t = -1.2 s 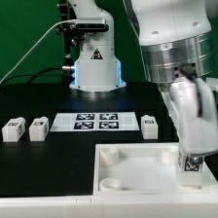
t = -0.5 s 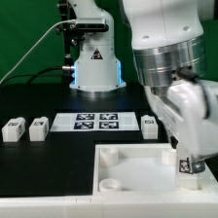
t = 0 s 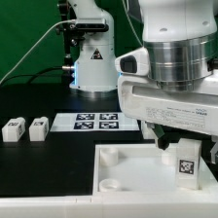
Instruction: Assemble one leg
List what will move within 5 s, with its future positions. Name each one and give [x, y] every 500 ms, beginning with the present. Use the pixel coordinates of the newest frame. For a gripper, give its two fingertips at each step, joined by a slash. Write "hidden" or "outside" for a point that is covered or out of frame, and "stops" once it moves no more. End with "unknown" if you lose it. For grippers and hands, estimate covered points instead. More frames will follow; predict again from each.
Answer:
robot gripper: [163, 149]/[216, 163] [171, 151]/[203, 161] [180, 153]/[195, 164] [185, 149]/[193, 169] [171, 150]/[212, 168] [160, 156]/[216, 161] [171, 156]/[200, 161] [173, 153]/[199, 163] [185, 153]/[192, 166] [186, 142]/[197, 158] [186, 131]/[202, 151]

